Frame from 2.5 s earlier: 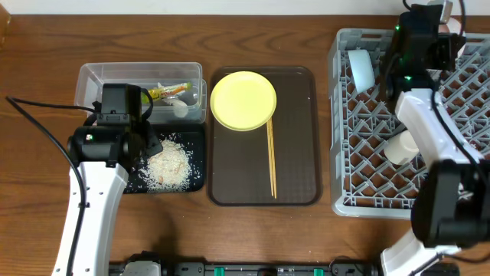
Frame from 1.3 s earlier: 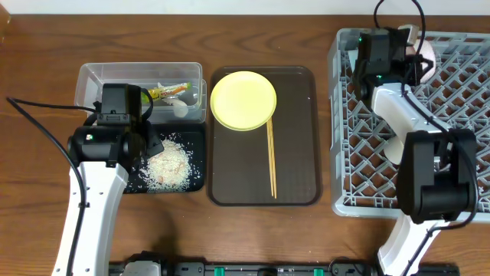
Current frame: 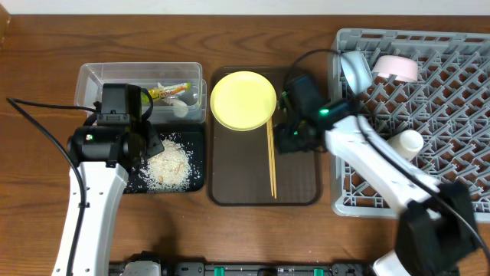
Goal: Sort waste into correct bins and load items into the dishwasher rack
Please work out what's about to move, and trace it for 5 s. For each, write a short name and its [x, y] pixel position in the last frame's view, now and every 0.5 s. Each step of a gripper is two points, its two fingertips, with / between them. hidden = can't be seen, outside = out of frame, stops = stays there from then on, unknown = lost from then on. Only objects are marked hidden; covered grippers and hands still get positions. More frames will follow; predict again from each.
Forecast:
wooden chopstick: [273, 152] [279, 152] [286, 152] [289, 151] [293, 151] [293, 152] [315, 138] [340, 134] [351, 144] stops
robot's right gripper: [276, 143]/[295, 140] [271, 156]/[289, 154] [273, 154]/[292, 153] [288, 140]/[306, 139] [287, 155]/[301, 154] [292, 156]/[292, 156] [309, 140]/[309, 140] [355, 138]/[355, 138] [349, 141]/[357, 142] [334, 110]/[350, 111] [270, 142]/[286, 138]

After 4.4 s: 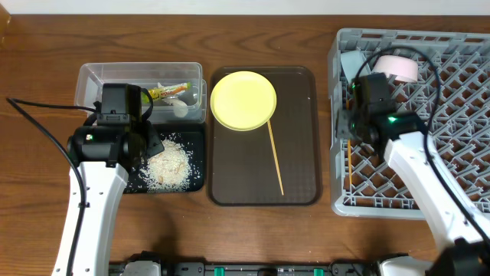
wooden chopstick: [275, 151] [275, 151] [275, 151] [285, 152] [313, 138] [342, 138] [351, 144] stops
yellow plate: [243, 100] [243, 100] [243, 100] [245, 102] [245, 102] [245, 102] [245, 102] [245, 102] [245, 102] [246, 106] [250, 124]
robot's right gripper: [343, 123]/[358, 124] [279, 133]/[294, 129] [268, 149]/[280, 145] [285, 148]/[285, 148] [303, 129]/[303, 129] [356, 128]/[356, 128] [347, 136]/[348, 136] [345, 126]/[358, 127] [289, 89]/[309, 86] [265, 110]/[282, 108] [281, 119]/[281, 119]

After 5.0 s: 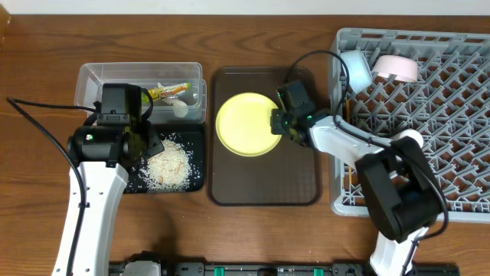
yellow plate: [250, 124] [278, 113] [371, 91] [380, 114] [382, 119] stops
robot's left gripper: [133, 148]/[154, 139] [133, 148]/[154, 139] [133, 148]/[154, 139] [133, 148]/[154, 139] [133, 148]/[154, 138] [159, 136]/[190, 133] [158, 162]/[190, 162] [146, 167]/[184, 169] stops
robot's right gripper: [281, 119]/[281, 119] [313, 105]/[313, 105] [416, 85]/[416, 85] [437, 102]/[437, 102] [393, 99]/[416, 99] [378, 107]/[417, 111] [376, 145]/[412, 152] [376, 166]/[418, 173] [373, 178]/[414, 186] [378, 168]/[423, 171] [367, 152]/[413, 149]

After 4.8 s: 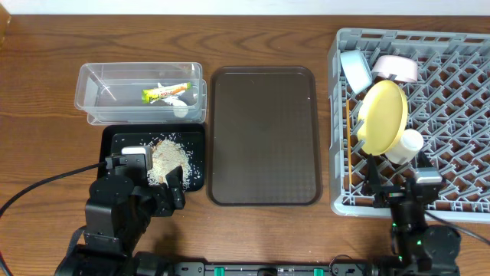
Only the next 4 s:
robot's left gripper: [145, 167]/[184, 169] [146, 168]/[184, 169] [145, 168]/[184, 169] [145, 168]/[184, 169] [135, 172]/[171, 169] [139, 156]/[175, 156] stops
robot's right gripper: [372, 155]/[418, 153] [362, 157]/[405, 156] stops

